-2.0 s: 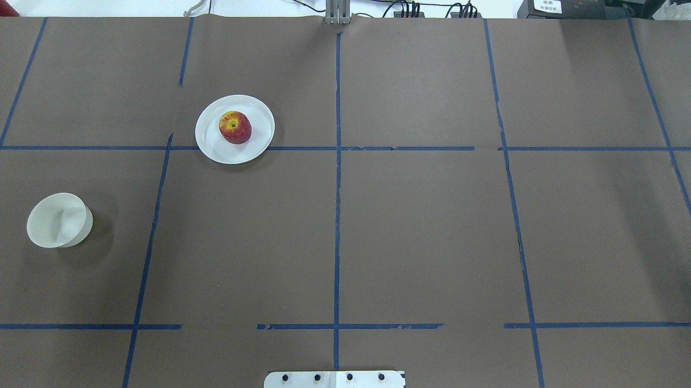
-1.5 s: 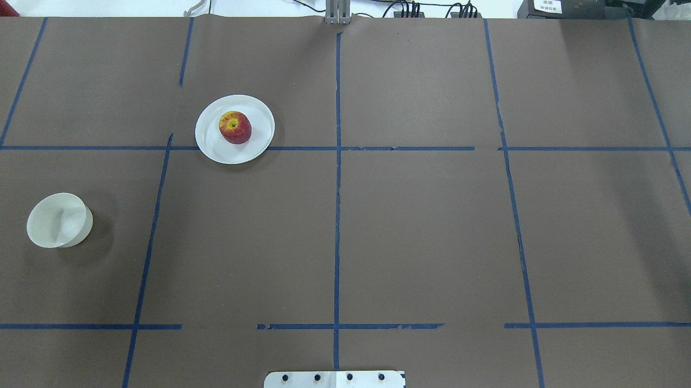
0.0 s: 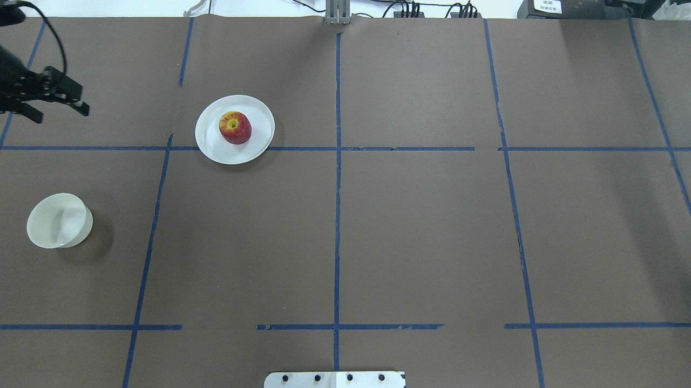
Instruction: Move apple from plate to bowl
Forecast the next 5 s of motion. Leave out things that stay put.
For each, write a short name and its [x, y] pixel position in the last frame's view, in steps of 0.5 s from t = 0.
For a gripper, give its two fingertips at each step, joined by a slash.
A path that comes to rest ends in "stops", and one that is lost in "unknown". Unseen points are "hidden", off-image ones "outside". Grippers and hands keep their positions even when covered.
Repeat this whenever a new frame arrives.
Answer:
red and yellow apple: [235, 127] [235, 127] [235, 127] [235, 127] [235, 127] [235, 127] [213, 127] [141, 143] [58, 202] [38, 220] [42, 222]
robot's left gripper: [44, 117]/[87, 111] [156, 119]/[195, 108] [197, 118]/[233, 106] [213, 123]/[248, 112] [219, 133]/[254, 123] [220, 135]/[253, 125] [209, 118]/[236, 108] [130, 149]/[160, 140] [43, 209]/[75, 203] [25, 225]/[57, 220] [30, 225]/[62, 220]

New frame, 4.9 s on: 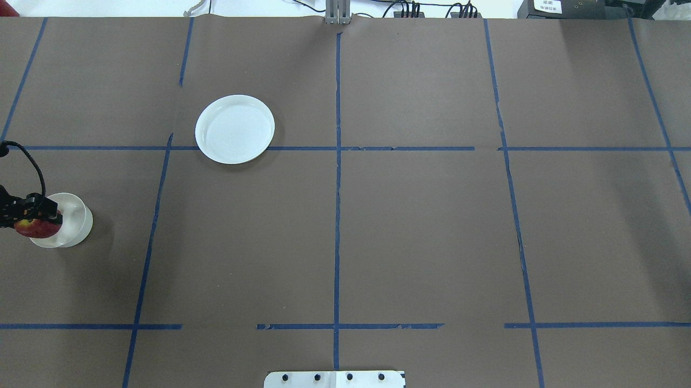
red and yellow apple: [39, 222] [48, 223] [56, 226] stops
robot's left gripper: [28, 226]/[59, 220] [40, 225]/[70, 220] [44, 228]/[75, 223] [39, 225]/[79, 220] outside/[37, 188] outside outside outside outside outside outside

